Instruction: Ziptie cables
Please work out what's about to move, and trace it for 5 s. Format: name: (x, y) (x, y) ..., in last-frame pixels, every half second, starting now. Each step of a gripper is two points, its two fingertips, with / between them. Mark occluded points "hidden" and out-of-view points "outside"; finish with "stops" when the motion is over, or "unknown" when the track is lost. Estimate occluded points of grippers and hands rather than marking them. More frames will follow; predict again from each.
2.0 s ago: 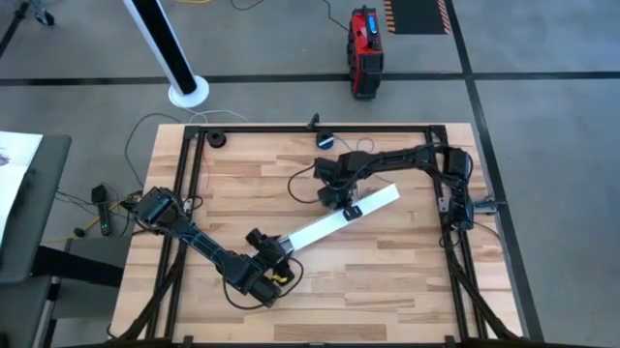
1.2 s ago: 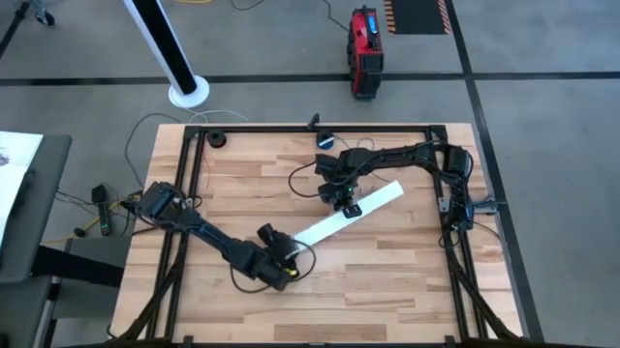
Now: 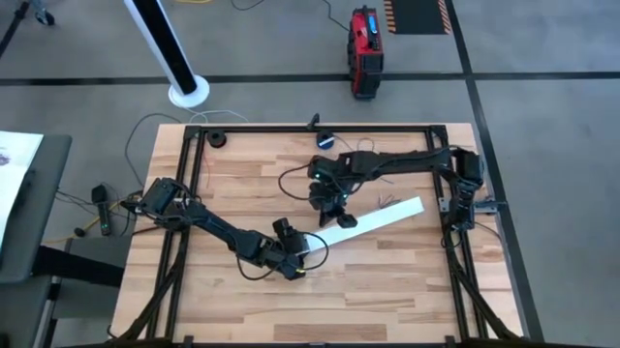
white slotted cable duct: (355, 226) (356, 227) (354, 227) (349, 226) (343, 228) (339, 227) (337, 222) (344, 227) (344, 225) stops
right gripper: (320, 226)/(325, 223) (323, 235)/(329, 232) (323, 239)/(329, 236) (319, 239)/(325, 236) (317, 238)/(323, 235) (315, 235)/(321, 233) (313, 231)/(319, 229) (314, 220)/(319, 218) (311, 230)/(317, 227) (313, 241)/(318, 238) (311, 241)/(316, 239)

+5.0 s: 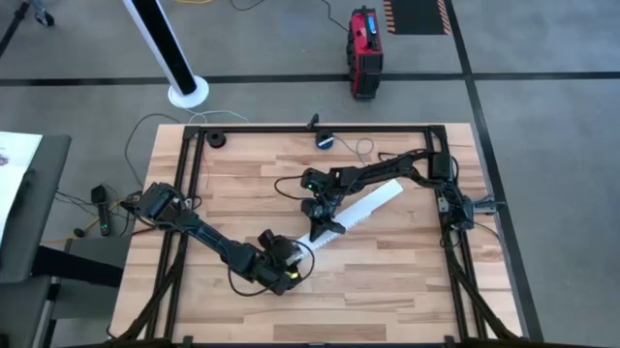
white slotted cable duct: (340, 223) (339, 221) (331, 217) stops
right gripper: (311, 241)/(316, 239) (308, 237)/(314, 234) (305, 234)/(311, 231) (306, 231)/(312, 229) (311, 228)/(317, 229) (314, 227)/(321, 229) (311, 233)/(318, 235) (305, 239)/(312, 240) (296, 241)/(303, 243) stops

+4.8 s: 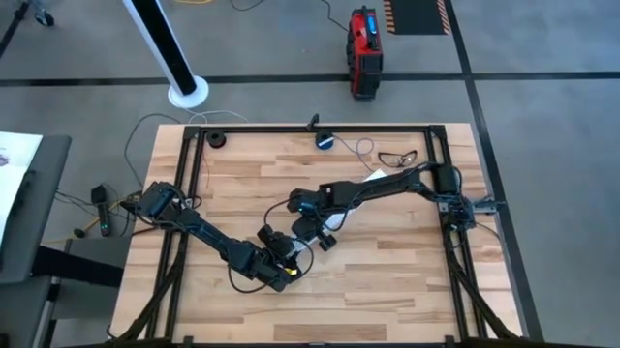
white slotted cable duct: (330, 218) (336, 216) (343, 227) (345, 222) (346, 220) (347, 220) (347, 220) (349, 220) (349, 220) (349, 218) (347, 215)
left gripper: (300, 251)/(294, 244) (303, 251)/(297, 243) (310, 254)/(305, 242) (317, 252)/(309, 239) (319, 258)/(311, 243) (319, 269)/(310, 252) (316, 274)/(306, 257) (307, 269)/(296, 258) (306, 277)/(294, 267) (301, 297)/(291, 286) (296, 293)/(286, 281)
right gripper: (295, 242)/(302, 244) (296, 229)/(303, 231) (306, 229)/(313, 230) (318, 216)/(324, 215) (328, 213)/(333, 212) (336, 216)/(342, 217) (341, 227)/(347, 229) (340, 249)/(347, 252) (330, 270)/(336, 274) (319, 268)/(325, 272) (310, 237)/(314, 242)

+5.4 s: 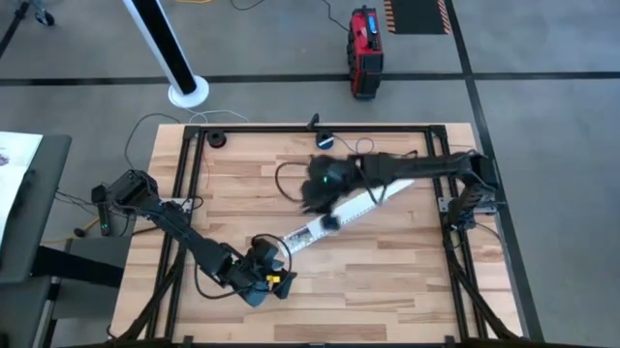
left gripper: (296, 275)/(284, 263) (295, 262)/(282, 252) (294, 265)/(281, 252) (295, 260)/(282, 246) (296, 255)/(284, 241) (302, 249)/(290, 234) (320, 241)/(309, 227) (317, 240)/(310, 226) (305, 238)/(302, 227) (304, 233)/(300, 222) (302, 227)/(298, 218)
right gripper: (301, 206)/(304, 213) (339, 239)/(349, 245) (312, 241)/(320, 249) (310, 221)/(318, 226) (308, 201)/(316, 203) (314, 185)/(322, 184) (350, 181)/(356, 179) (378, 177)/(384, 175) (388, 177)/(394, 175) (388, 181)/(394, 180) (387, 185)/(393, 184)

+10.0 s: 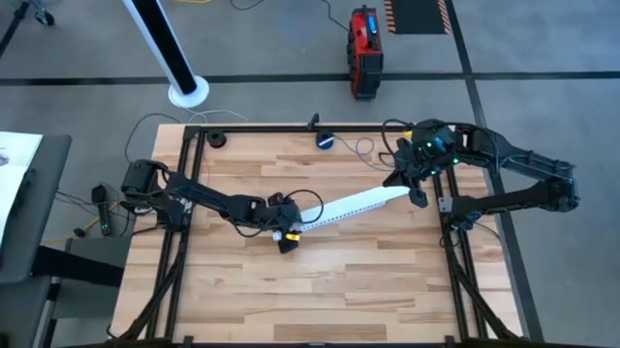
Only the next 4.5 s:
right gripper: (382, 186)/(387, 184) (381, 185)/(387, 184) (380, 185)/(386, 184) (380, 185)/(386, 184) (381, 185)/(386, 184) (380, 184)/(386, 183) (375, 184)/(381, 183) (358, 186)/(364, 185) (348, 185)/(354, 184) (338, 198)/(344, 197)

